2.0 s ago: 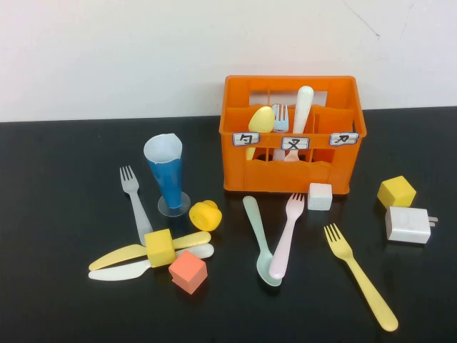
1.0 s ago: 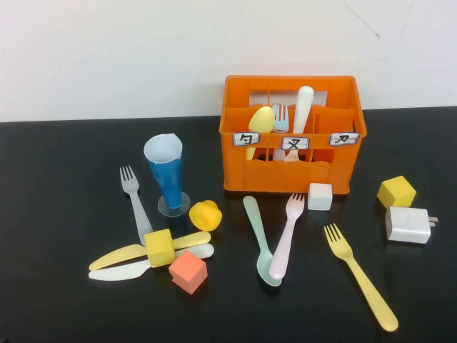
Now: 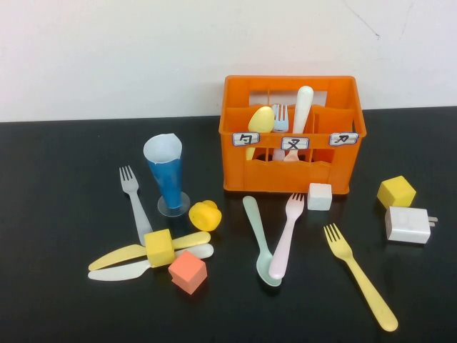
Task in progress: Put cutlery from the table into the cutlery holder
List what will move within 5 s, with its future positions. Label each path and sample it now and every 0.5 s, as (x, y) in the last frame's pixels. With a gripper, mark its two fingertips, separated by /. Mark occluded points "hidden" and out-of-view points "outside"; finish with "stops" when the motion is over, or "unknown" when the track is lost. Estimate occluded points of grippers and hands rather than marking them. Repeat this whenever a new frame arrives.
gray plastic fork: (136, 207) (136, 207) (136, 207) (136, 207) (136, 207) (136, 207) (136, 207) (136, 207) (135, 206) (130, 211) (115, 235)
yellow plastic knife: (149, 250) (149, 250) (149, 250) (149, 250) (149, 250) (149, 250) (149, 250) (149, 250) (149, 251) (148, 254) (150, 268)
white plastic knife: (151, 264) (151, 264) (151, 264) (151, 264) (151, 264) (151, 264) (151, 264) (151, 264) (151, 264) (151, 268) (155, 282)
yellow cube: (160, 248) (160, 248) (160, 248) (160, 248) (160, 248) (160, 248) (160, 248) (160, 248) (160, 248) (160, 251) (162, 261)
robot's left gripper: outside (10, 294)/(10, 294) (44, 247)/(44, 247) (107, 217)/(113, 218) (100, 195)/(130, 190) (114, 208)/(141, 199) (102, 216)/(128, 209) (121, 222)/(141, 218) (135, 231)/(154, 225) (130, 234)/(144, 231) (112, 256)/(124, 254)

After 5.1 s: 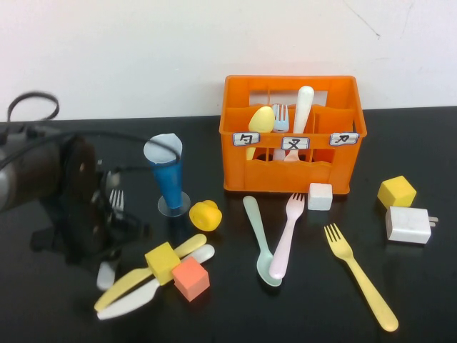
gray plastic fork: (111, 239) (110, 280) (110, 280) (110, 280) (97, 261) (84, 241) (85, 210) (105, 162) (170, 114) (245, 67) (297, 54)
yellow plastic knife: (150, 271) (158, 282) stops
white plastic knife: (156, 284) (164, 295) stops
robot's left gripper: (106, 267)/(119, 266) (103, 310)/(114, 310) (96, 246)/(128, 245) (110, 269)/(133, 271) (120, 275)/(129, 275) (97, 272)/(106, 273) (82, 190)/(91, 190) (110, 153)/(119, 154) (156, 80)/(166, 83) (240, 58)/(248, 60) (304, 43)/(311, 46)

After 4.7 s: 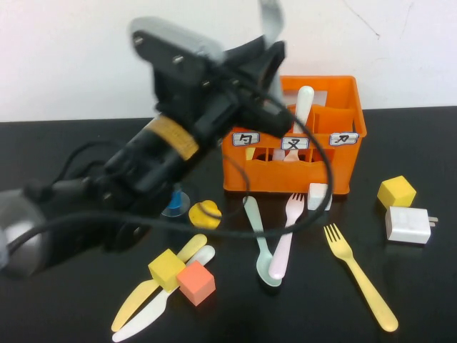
gray plastic fork: (273, 51) (313, 55) (306, 91) (298, 108) (289, 125) (287, 129) stops
white plastic knife: (164, 295) (164, 295) (164, 295) (164, 295) (164, 295) (164, 295) (164, 295) (172, 300) (174, 301) stops
yellow cube: (168, 270) (168, 270) (168, 270) (168, 270) (168, 270) (168, 270) (168, 270) (197, 285) (216, 296) (229, 304) (233, 307)
orange cube: (196, 283) (196, 283) (196, 283) (196, 283) (196, 283) (196, 283) (196, 283) (229, 291) (249, 299) (261, 306) (266, 309)
robot's left gripper: (270, 45)/(279, 47) (312, 40)/(320, 43) (302, 71)/(316, 76) (292, 81)/(306, 85) (211, 244)/(211, 244) (153, 266)/(153, 266) (142, 243)/(145, 244) (179, 268)/(189, 273) (213, 278)/(231, 291) (173, 264)/(192, 277) (170, 263)/(187, 277)

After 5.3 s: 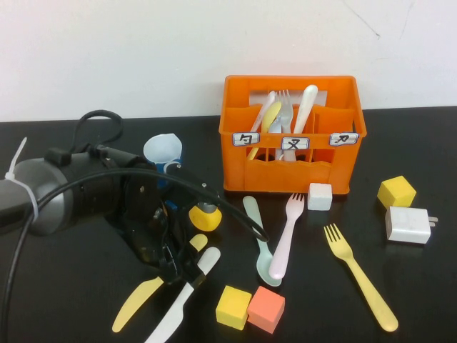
yellow plastic knife: (158, 282) (163, 284) (171, 237) (189, 145) (244, 111) (307, 92) (335, 101) (324, 120) stops
white plastic knife: (179, 304) (187, 309) stops
robot's left gripper: (172, 265)/(189, 279) (183, 273)/(188, 278) (182, 228)/(188, 233) (188, 137)/(196, 140) (278, 61)/(287, 63) (349, 51)/(357, 54) (340, 65)/(358, 72) (318, 37)/(320, 38) (240, 136)/(240, 136) (78, 217)/(78, 217) outside

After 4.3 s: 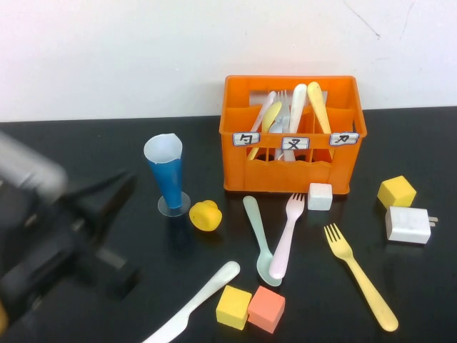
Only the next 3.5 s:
robot's left gripper: (130, 184)/(130, 184) outside outside (9, 316)/(9, 316) outside outside stops

